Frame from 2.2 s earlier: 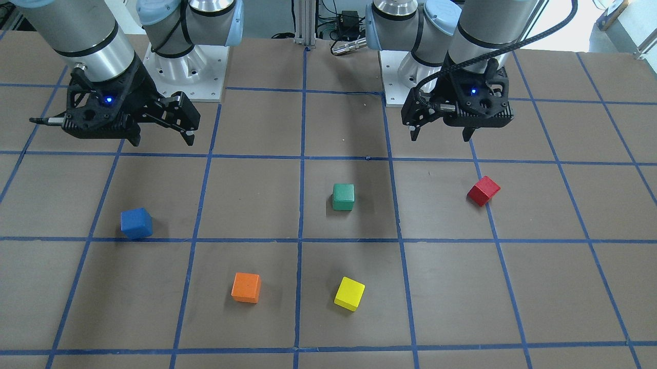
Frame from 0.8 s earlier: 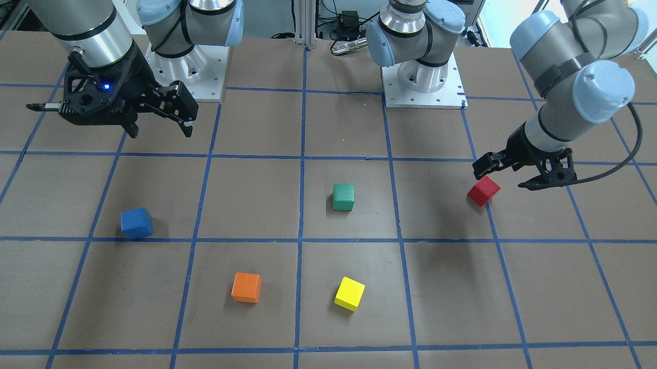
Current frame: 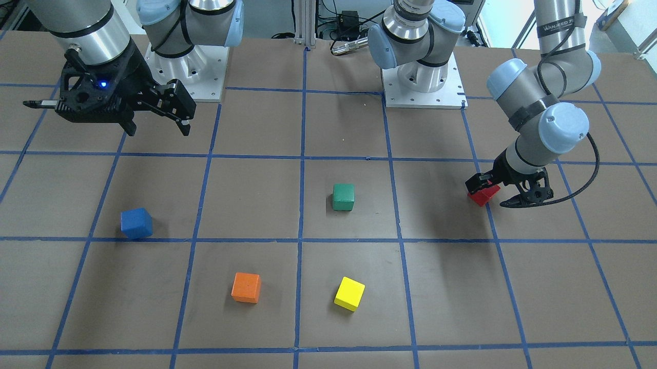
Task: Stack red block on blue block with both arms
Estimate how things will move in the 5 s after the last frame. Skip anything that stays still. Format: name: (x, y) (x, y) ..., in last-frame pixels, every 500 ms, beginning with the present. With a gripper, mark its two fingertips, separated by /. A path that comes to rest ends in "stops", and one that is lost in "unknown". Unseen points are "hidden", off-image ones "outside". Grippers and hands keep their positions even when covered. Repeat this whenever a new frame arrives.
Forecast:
red block: (483, 191) (480, 194) (477, 197) (462, 201) (398, 205) (328, 208) (296, 218) (297, 236) (298, 242) stops
robot's left gripper: (501, 183)/(470, 191) (497, 184)/(468, 192) (485, 188)/(468, 192) (471, 193)/(451, 195) (400, 195)/(377, 191) (320, 194)/(298, 188) (307, 209)/(286, 204) (310, 229)/(290, 223) (329, 239)/(291, 230) (413, 218)/(362, 212) (488, 169)/(429, 167)
robot's right gripper: (187, 133)/(137, 133) (187, 133)/(137, 133) (186, 132)/(137, 133) (185, 132)/(135, 132) (180, 134)/(130, 135) (174, 136)/(124, 135) (172, 137)/(124, 136) (168, 139)/(121, 137) (160, 148)/(112, 143) (169, 177)/(121, 171) (232, 214)/(191, 202)

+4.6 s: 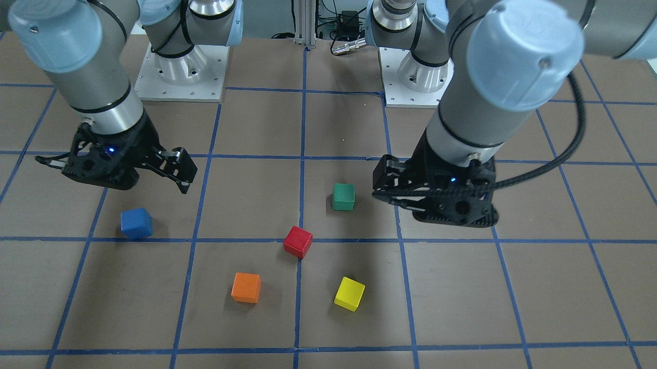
red block: (298, 242) (298, 242) (298, 242) (297, 242) (293, 241) (289, 241) (249, 230) (179, 209) (142, 207) (125, 212) (118, 215)
robot's left gripper: (441, 202)/(387, 197) (494, 161)/(435, 160) (461, 118)/(410, 115) (464, 92)/(413, 90) (464, 110)/(414, 109) (470, 123)/(420, 122) (470, 128)/(422, 128) (460, 133)/(413, 131) (459, 139)/(411, 137) stops
robot's right gripper: (184, 188)/(138, 180) (247, 223)/(207, 210) (288, 238)/(252, 223) (312, 247)/(278, 231) (315, 244)/(282, 229) (307, 238)/(287, 228) (273, 225)/(252, 216) (197, 203)/(172, 196) (140, 198)/(114, 198) (129, 205)/(104, 208) (137, 209)/(112, 212)

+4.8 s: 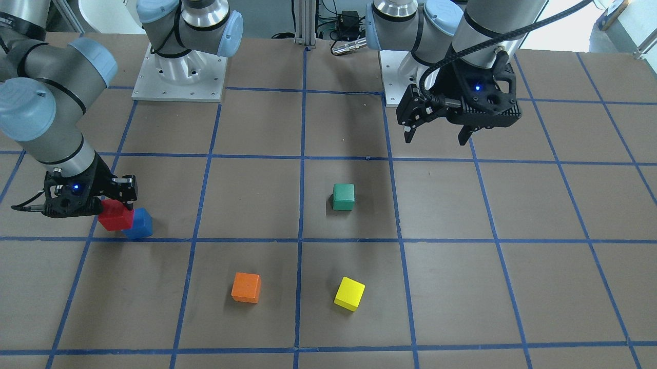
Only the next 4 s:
robot's right gripper: (131, 207)/(106, 209) (141, 212)/(117, 215) (140, 212)/(116, 215) (139, 211)/(115, 214) (146, 208)/(108, 212) (133, 184)/(89, 188) (131, 136)/(83, 135) (177, 127)/(130, 124) (199, 123)/(153, 119)

